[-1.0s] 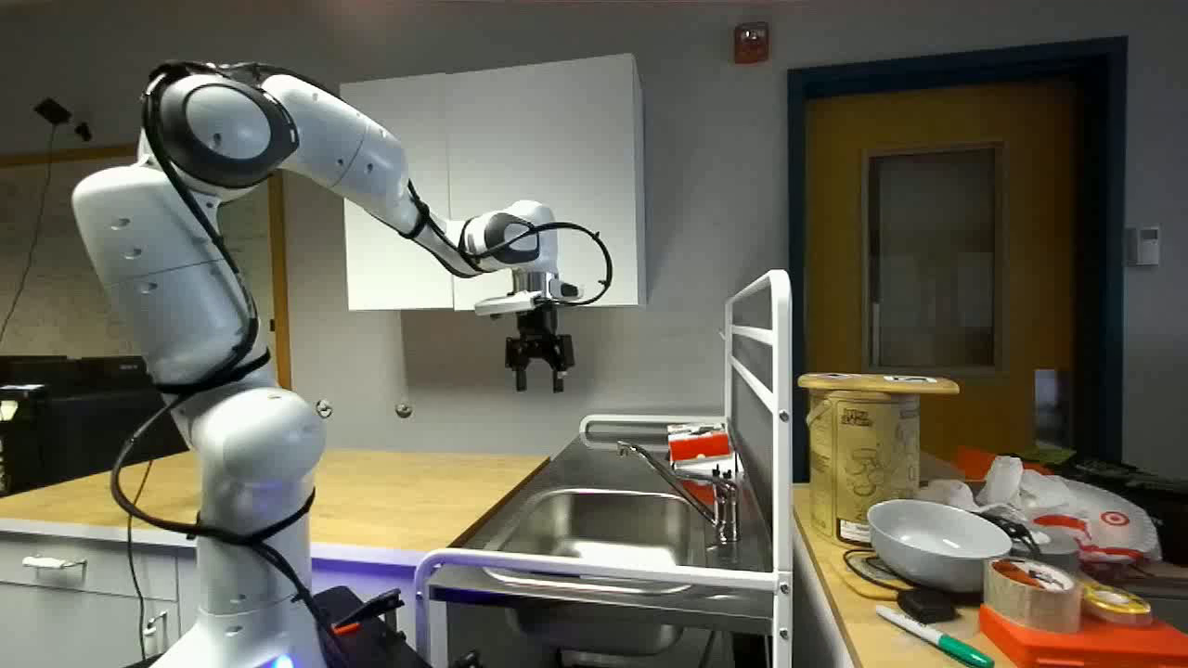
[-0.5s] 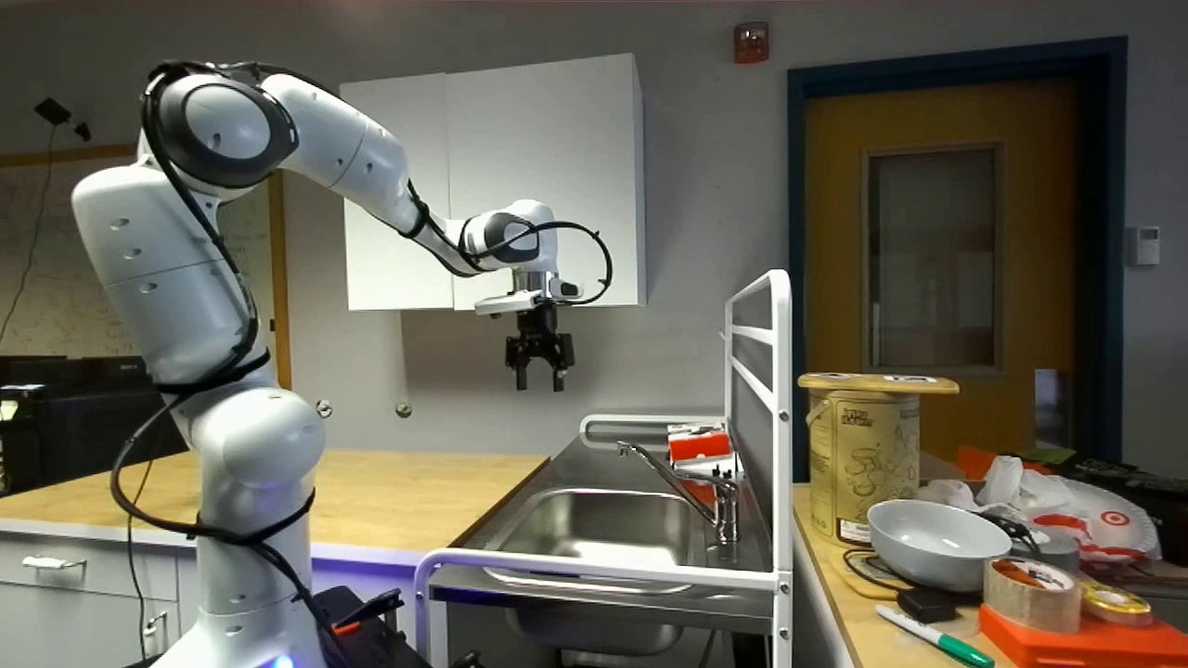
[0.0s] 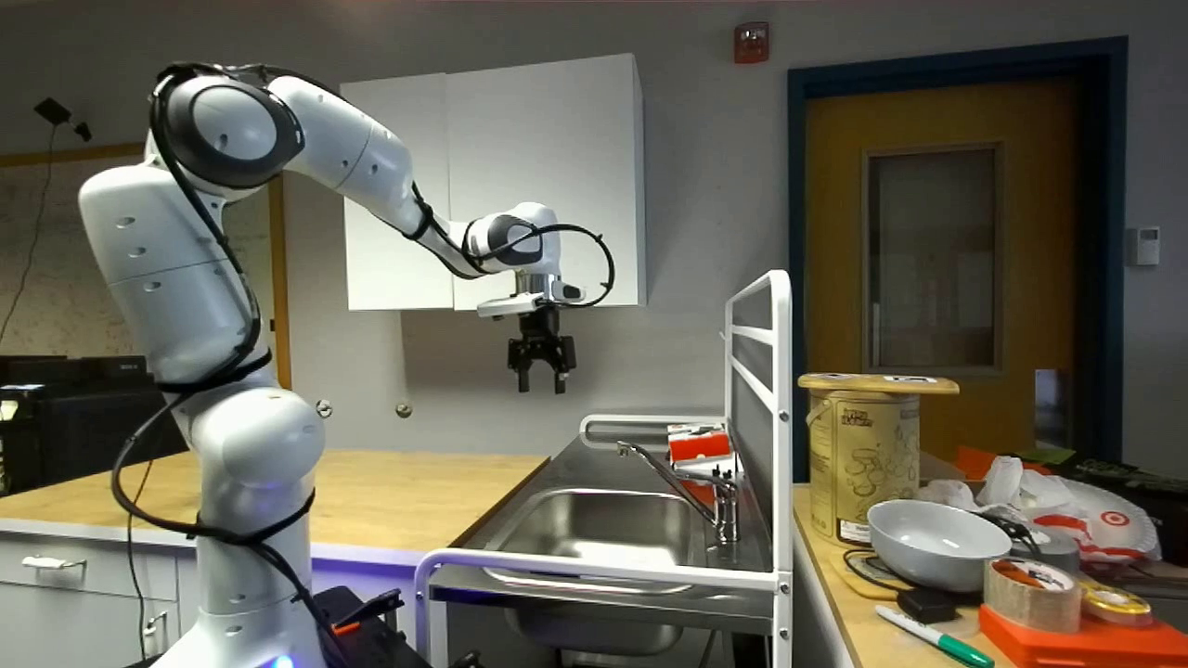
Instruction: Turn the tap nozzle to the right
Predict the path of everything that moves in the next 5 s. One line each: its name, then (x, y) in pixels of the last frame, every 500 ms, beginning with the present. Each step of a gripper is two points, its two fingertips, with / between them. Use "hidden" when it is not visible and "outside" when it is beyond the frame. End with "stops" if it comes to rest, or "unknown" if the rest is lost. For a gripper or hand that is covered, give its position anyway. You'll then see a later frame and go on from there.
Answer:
gripper: (559, 392)/(525, 391) (584, 391)/(556, 389) (613, 409)/(599, 403) (639, 422)/(638, 415) (632, 443)/(643, 438) (626, 459)/(644, 458) (629, 467)/(636, 467) (633, 475)/(635, 475) (638, 495)/(640, 496) (648, 515)/(651, 515) (649, 522)/(652, 521)

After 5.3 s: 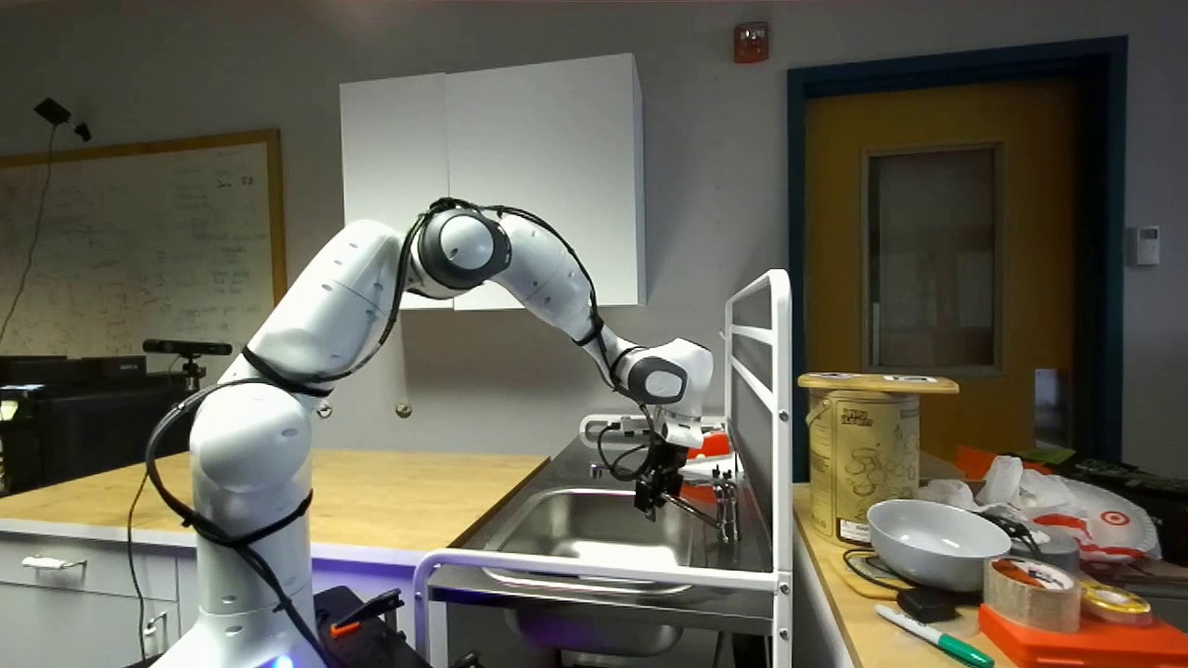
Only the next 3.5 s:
gripper: (649, 526)/(652, 525) (651, 532)/(653, 531) (652, 534)/(654, 532) (652, 536)/(654, 534) (653, 537)/(654, 535) (650, 540)/(657, 533) (637, 539)/(653, 519) (603, 518)/(615, 496)

